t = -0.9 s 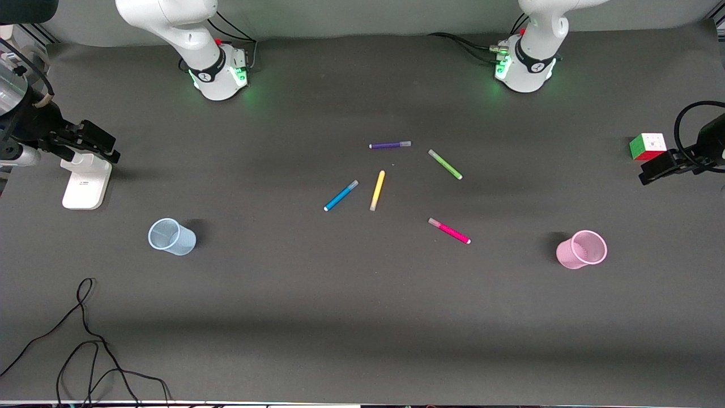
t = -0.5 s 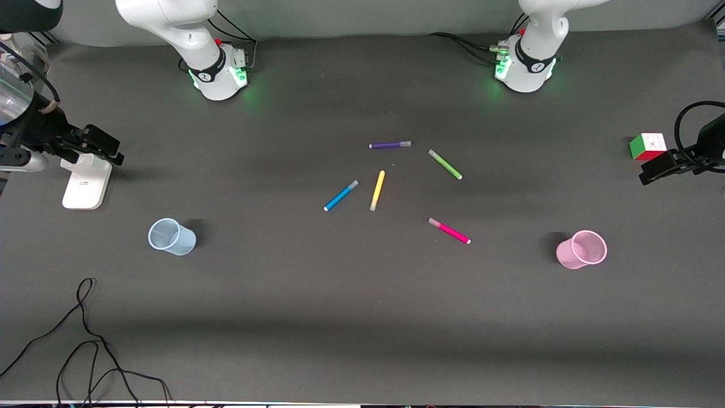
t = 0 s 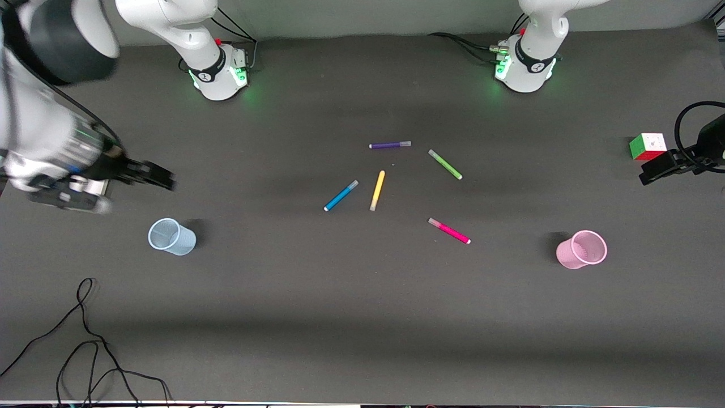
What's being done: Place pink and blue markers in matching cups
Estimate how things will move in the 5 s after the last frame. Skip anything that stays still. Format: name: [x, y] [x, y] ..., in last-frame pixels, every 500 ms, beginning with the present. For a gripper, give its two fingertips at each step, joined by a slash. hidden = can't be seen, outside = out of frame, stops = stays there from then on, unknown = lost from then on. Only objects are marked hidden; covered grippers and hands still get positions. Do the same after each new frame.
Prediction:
blue marker: [341, 196] [341, 196] [341, 196] [341, 196] [341, 196] [341, 196] [341, 196] [272, 200] [197, 204] [147, 218] [149, 236]
pink marker: [450, 231] [450, 231] [450, 231] [450, 231] [450, 231] [450, 231] hidden hidden hidden [583, 227] [600, 224]
robot's left gripper: [643, 181]/[691, 171] [614, 186]/[657, 175] [509, 208]/[544, 190] [479, 222]/[506, 199] [443, 232]/[461, 206] [434, 240]/[448, 214] [426, 231]/[437, 212] [429, 222]/[432, 218] [468, 215]/[471, 210] [569, 205]/[573, 200] [586, 212]/[587, 206]
robot's right gripper: [132, 180]/[170, 186] [229, 201]/[259, 214] [300, 203]/[322, 223] [312, 196]/[332, 215] [322, 197]/[335, 209] [327, 201]/[332, 206] [327, 204]/[330, 208] [277, 205]/[281, 208] [171, 213]/[177, 216] [124, 225]/[130, 226] [137, 246]/[143, 247]

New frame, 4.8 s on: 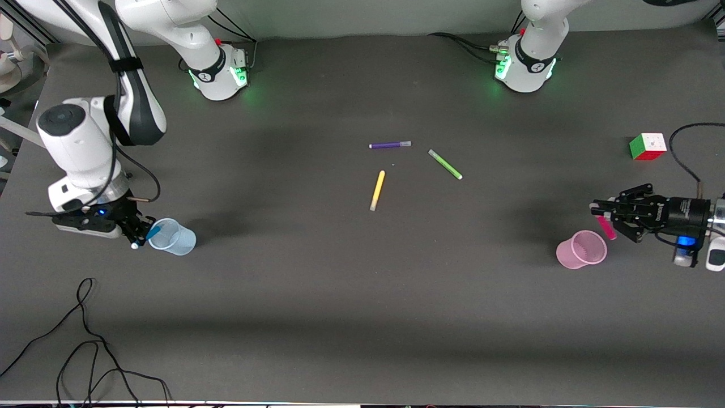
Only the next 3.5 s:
blue marker: [147, 236] [154, 237] [163, 239] stops
pink marker: [604, 223] [590, 225] [586, 230] [582, 247] stops
robot's left gripper: [591, 210]/[593, 204] [585, 213]/[586, 208] [583, 216]/[584, 211] [587, 227]/[588, 214] [619, 229]/[633, 206] [631, 203]/[666, 184] [632, 166]/[676, 153] [626, 162]/[673, 152]
robot's right gripper: [136, 243]/[142, 244] [141, 242]/[147, 244] [132, 238]/[157, 243] [134, 221]/[168, 228] [120, 178]/[159, 186] [94, 155]/[132, 162] [91, 153]/[128, 158] [96, 152]/[134, 155]

